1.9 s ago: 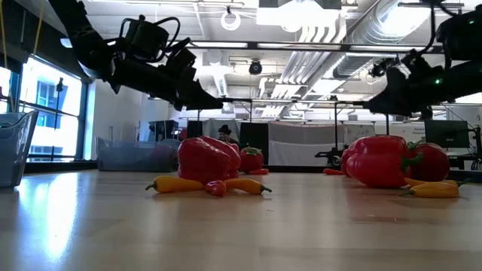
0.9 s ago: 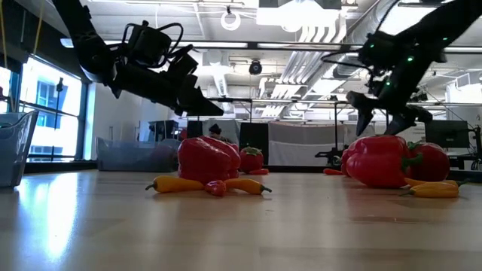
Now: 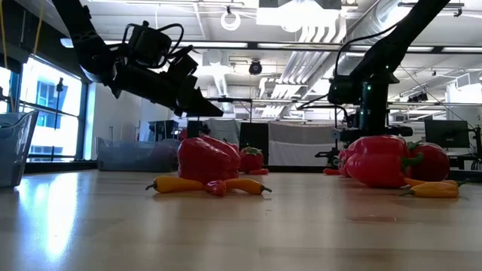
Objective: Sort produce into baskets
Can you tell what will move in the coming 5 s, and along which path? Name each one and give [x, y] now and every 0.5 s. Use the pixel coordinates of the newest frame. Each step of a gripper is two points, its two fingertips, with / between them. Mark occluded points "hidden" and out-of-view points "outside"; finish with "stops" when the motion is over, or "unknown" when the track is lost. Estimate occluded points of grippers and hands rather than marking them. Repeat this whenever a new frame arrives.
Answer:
red tomato: hidden hidden hidden hidden hidden [305, 115] [256, 86] [250, 74] [245, 62] [246, 66] [247, 76]
robot's left gripper: [224, 114]/[224, 114] [223, 117]/[223, 117] [222, 119]/[222, 119] [222, 120]/[222, 120] [221, 120]/[221, 120] [227, 109]/[227, 109] [231, 96]/[236, 98] [227, 70]/[237, 76] [233, 59]/[243, 64] [230, 60]/[240, 68] [231, 63]/[240, 72]
robot's right gripper: [357, 168]/[379, 167] [356, 165]/[378, 163] [351, 152]/[372, 150] [355, 164]/[376, 162] [352, 155]/[368, 155] [296, 111]/[308, 118] [243, 73]/[251, 87] [240, 57]/[245, 74] [240, 51]/[244, 70] [243, 58]/[247, 77] [244, 70]/[250, 89]

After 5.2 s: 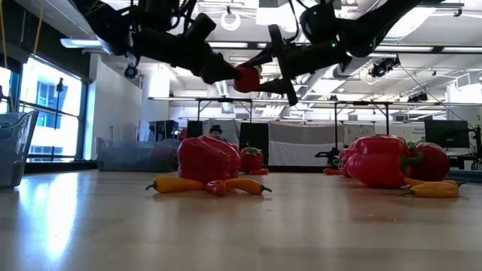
red tomato: [246, 78] [247, 82] [248, 86] [247, 90] [247, 95] stops
robot's left gripper: [235, 68]/[243, 74] [239, 73]/[246, 77] [239, 83]/[242, 85] [230, 90]/[229, 75] [228, 89]/[231, 65] [229, 98]/[234, 79] [226, 86]/[227, 80] [226, 100]/[234, 73] [236, 104]/[245, 78] [243, 106]/[253, 80] [243, 103]/[251, 81]
robot's right gripper: [242, 68]/[248, 87] [242, 68]/[248, 87] [243, 76]/[249, 92] [246, 89]/[250, 95] [244, 92]/[247, 89] [244, 93]/[248, 88] stops

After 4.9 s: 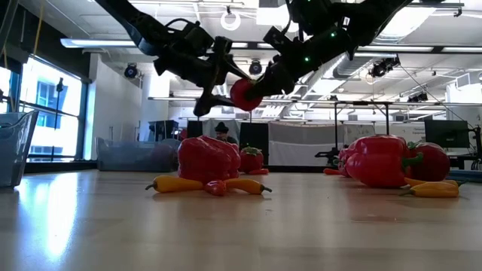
red tomato: [246, 95] [245, 94] [236, 99] [172, 112] [134, 133] [127, 141] [124, 143] [119, 152] [115, 156] stops
robot's left gripper: [242, 104]/[251, 81] [241, 103]/[247, 82] [231, 104]/[238, 88] [167, 108]/[178, 105] [129, 128]/[142, 131] [123, 136]/[136, 140] [124, 137]/[138, 141] [120, 135]/[133, 142] [127, 134]/[140, 140] [167, 124]/[170, 124] [170, 137]/[170, 137]
robot's right gripper: [246, 96]/[249, 91] [245, 97]/[249, 89] [267, 99]/[273, 92] [270, 99]/[270, 99] stops

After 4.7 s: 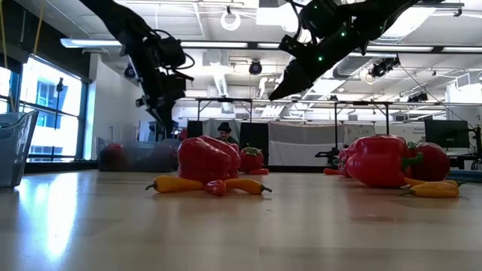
red tomato: [163, 157] [163, 157] [163, 157] [161, 157] [154, 157] [148, 157] [147, 157] [140, 157] [134, 157] stops
robot's left gripper: [170, 130]/[171, 130] [169, 144]/[169, 144] [160, 148]/[160, 148] [170, 146]/[170, 146] [162, 146]/[162, 146] [156, 144]/[156, 144] [161, 150]/[161, 150] [151, 151]/[151, 151] [142, 150]/[142, 150] [141, 148]/[141, 148] [162, 140]/[162, 140]

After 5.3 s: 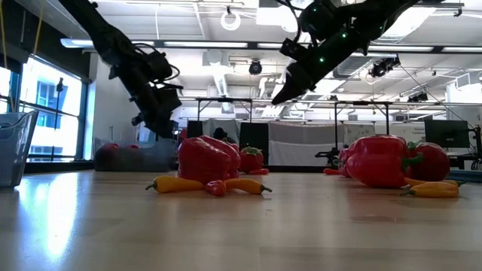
red tomato: [251, 160] [251, 160] [251, 160] [251, 160] [251, 159] [232, 136] [201, 102] [193, 91] [194, 93] [197, 97] [199, 99]
robot's left gripper: [172, 140]/[172, 140] [176, 113]/[176, 113] [172, 112]/[172, 112] [172, 112]/[172, 112] [172, 112]/[172, 112] [172, 103]/[172, 103] [163, 83]/[163, 83] [166, 77]/[167, 70] [176, 93]/[182, 76] [185, 103]/[193, 86] [192, 107]/[200, 91]
robot's right gripper: [272, 104]/[272, 104] [260, 127]/[265, 125] [248, 152]/[257, 143] [243, 158]/[251, 148] [246, 166]/[254, 159] [232, 136]/[242, 134] [192, 95]/[204, 100] [189, 95]/[197, 91] [191, 98]/[197, 93] [194, 102]/[199, 95] [195, 104]/[201, 97]

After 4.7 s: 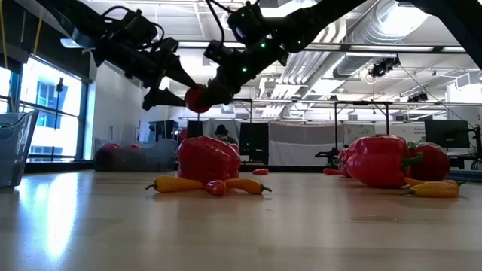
red tomato: [199, 99] [200, 99] [199, 101] [193, 106] [174, 121] [158, 139] [158, 148] [157, 153] [154, 157] stops
robot's left gripper: [189, 104]/[198, 88] [194, 106]/[201, 91] [194, 104]/[199, 95] [186, 104]/[191, 96] [167, 117]/[175, 112] [147, 134]/[156, 132] [152, 142]/[161, 140] [149, 144]/[162, 142] [164, 115]/[170, 113] [185, 95]/[185, 95] [190, 90]/[190, 90]
robot's right gripper: [195, 103]/[200, 96] [195, 104]/[200, 97] [196, 104]/[202, 96] [200, 107]/[206, 98] [205, 113]/[212, 105] [207, 112]/[212, 107] [210, 110]/[210, 110] [210, 110]/[210, 110] [216, 120]/[216, 120] [220, 136]/[220, 136] [278, 111]/[278, 111]

